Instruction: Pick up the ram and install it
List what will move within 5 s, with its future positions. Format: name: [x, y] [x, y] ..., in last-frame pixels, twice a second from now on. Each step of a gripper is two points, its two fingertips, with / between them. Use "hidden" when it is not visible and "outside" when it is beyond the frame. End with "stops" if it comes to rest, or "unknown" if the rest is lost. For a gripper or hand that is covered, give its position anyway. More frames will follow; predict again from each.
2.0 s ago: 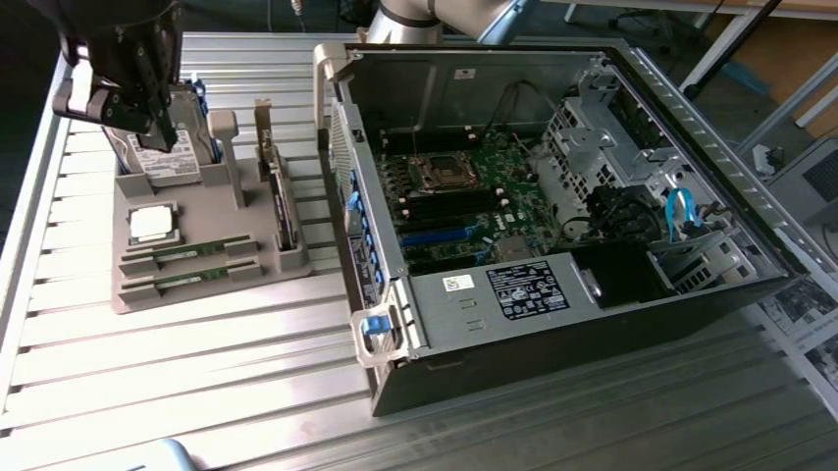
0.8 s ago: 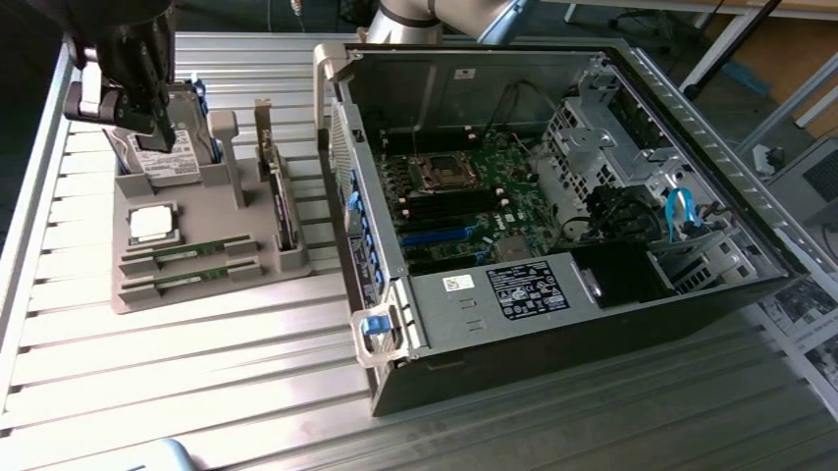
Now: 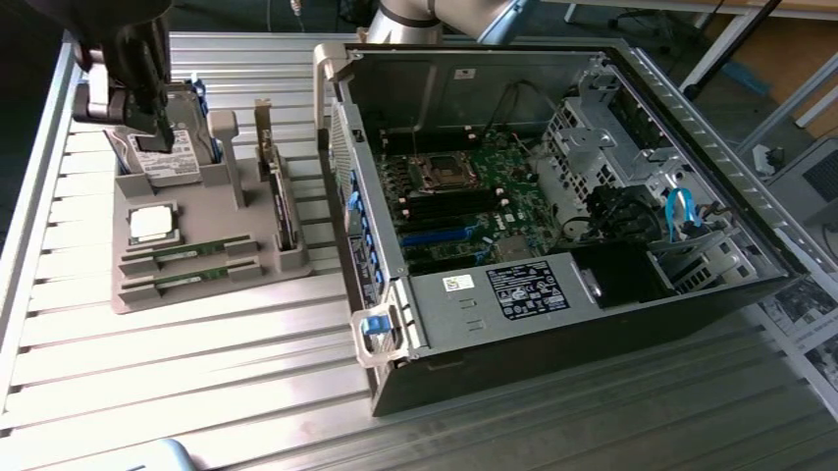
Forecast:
gripper: [161, 146]/[161, 147] [161, 146]/[160, 147] [160, 147]/[160, 147] [160, 147]/[160, 148] [160, 148]/[160, 148] [159, 148]/[159, 149] [159, 147]/[159, 149] [159, 139]/[160, 158] [158, 134]/[161, 163] stops

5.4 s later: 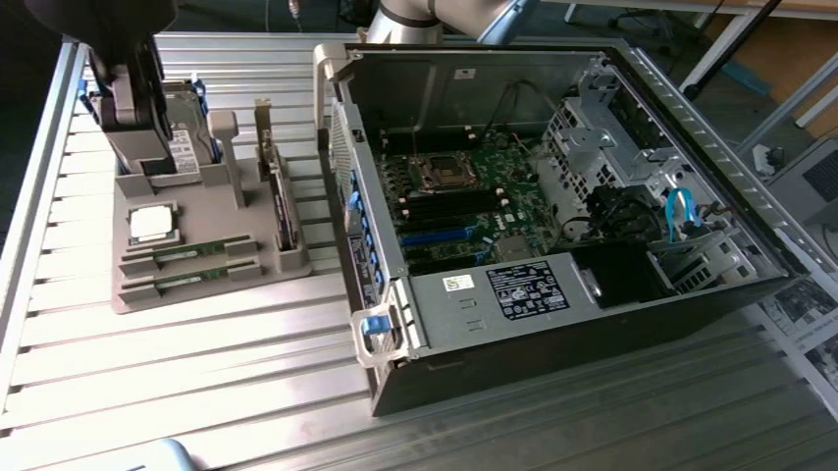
gripper: [160, 140]/[163, 169] [162, 143]/[164, 172] [163, 146]/[166, 175] [164, 148]/[167, 177] [165, 151]/[168, 179] [166, 154]/[169, 182] [167, 155]/[170, 184] [168, 157]/[171, 185] stops

